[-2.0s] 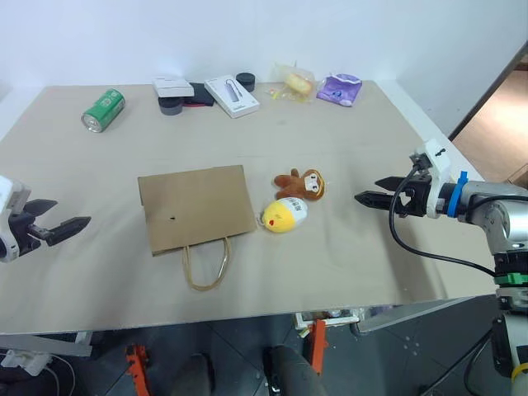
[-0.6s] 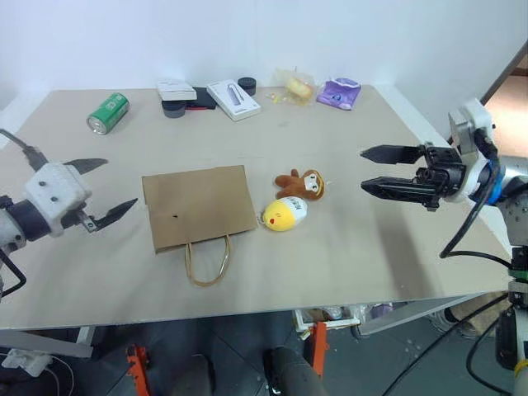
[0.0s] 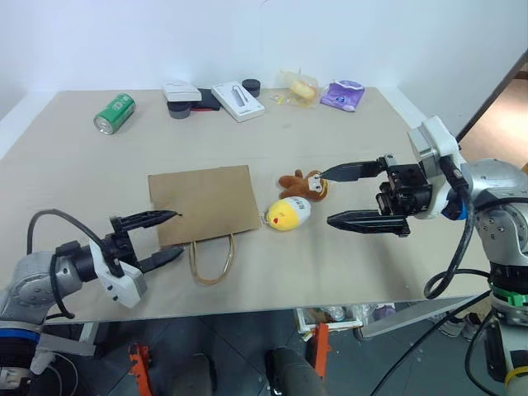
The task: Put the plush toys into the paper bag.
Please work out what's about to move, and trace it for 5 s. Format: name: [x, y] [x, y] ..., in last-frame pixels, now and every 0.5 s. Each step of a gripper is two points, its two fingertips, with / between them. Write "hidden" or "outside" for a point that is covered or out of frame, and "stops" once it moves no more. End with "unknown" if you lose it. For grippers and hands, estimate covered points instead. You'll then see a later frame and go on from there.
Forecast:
brown paper bag: [203, 207] [203, 207] [203, 207] [204, 202] [204, 199] [204, 199] [199, 190] [197, 190] [184, 191] stops
yellow and white plush toy: [285, 214] [285, 214] [285, 214] [285, 214] [285, 214] [286, 213] [295, 209] [294, 208] [294, 209] [293, 208] [271, 196]
left gripper: [178, 213]/[184, 249] [191, 229]/[194, 264] [210, 236]/[210, 258] [207, 214]/[208, 218] [207, 190]/[210, 194] [189, 165]/[192, 168] [157, 125]/[162, 128] [157, 126]/[162, 129] [176, 156]/[180, 158] [179, 153]/[183, 156] [175, 139]/[179, 142]
right gripper: [319, 176]/[327, 220] [318, 173]/[324, 219] [316, 172]/[321, 217] [310, 174]/[311, 216] [252, 205]/[248, 208] [233, 206]/[230, 211] [235, 204]/[233, 219] [236, 200]/[233, 215] [260, 188]/[245, 215] [309, 187]/[292, 204] [282, 185]/[272, 193]

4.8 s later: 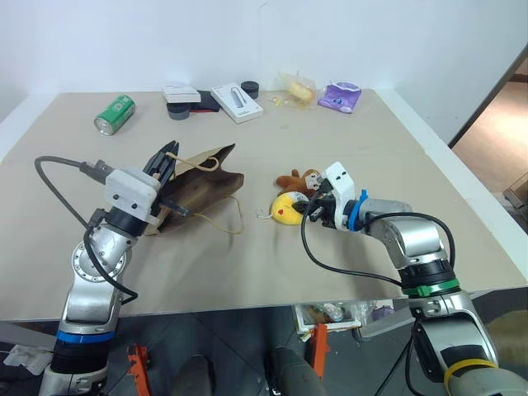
brown paper bag: [186, 189] [183, 186] [190, 189] [195, 181] [193, 175] [192, 176] [191, 175] [190, 175] [191, 172] stops
yellow and white plush toy: [293, 208] [238, 179] [216, 187] [209, 182] [207, 180] [204, 182] [204, 181] [203, 181] [203, 180] [207, 181] [208, 180]
brown monkey plush toy: [301, 185] [301, 185] [301, 185] [301, 185] [301, 185] [287, 184] [253, 183] [218, 181] [191, 178] [185, 186] [181, 187]
left gripper: [175, 141]/[179, 144] [175, 136]/[179, 139] [179, 134]/[184, 137] [178, 135]/[183, 137] [161, 125]/[166, 127] [151, 114]/[156, 117] stops
right gripper: [304, 196]/[293, 205] [250, 167]/[242, 175] [226, 176]/[221, 191] [214, 172]/[208, 183] [247, 151]/[230, 166] [286, 149]/[265, 162] [258, 157]/[242, 168] [229, 166]/[219, 174] [208, 161]/[196, 172] [207, 148]/[184, 171] [210, 151]/[191, 173]

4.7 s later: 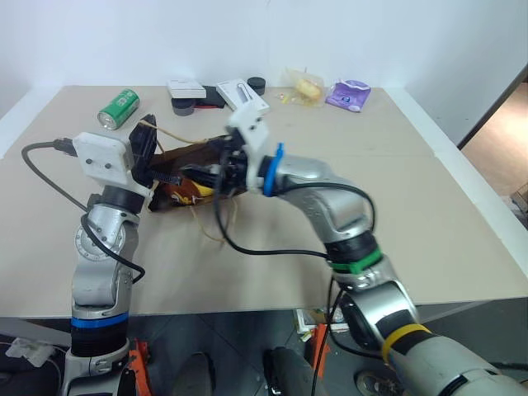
brown paper bag: [195, 173] [194, 172] [193, 171] [202, 180] [210, 184] [208, 185] [209, 184] [211, 184] [209, 183] [213, 182] [222, 193]
brown monkey plush toy: [182, 189] [180, 186] [179, 182] [189, 187] [202, 191] [201, 191] [202, 191] hidden hidden hidden hidden
left gripper: [149, 115]/[154, 116] [148, 115]/[153, 116] [146, 115]/[152, 116] [149, 128]/[165, 131] [153, 147]/[186, 152] [159, 184]/[187, 199] [167, 198]/[194, 218] [175, 196]/[203, 218] [174, 184]/[202, 201] [187, 190]/[199, 195] [197, 201]/[201, 202]
right gripper: [206, 143]/[180, 170] [213, 157]/[198, 174] [219, 171]/[216, 179] [235, 135]/[229, 157] [250, 113]/[237, 161] [261, 178]/[253, 199] [214, 195]/[211, 200] [200, 190]/[198, 193] [201, 187]/[198, 190] [211, 172]/[207, 176] [268, 147]/[267, 159]

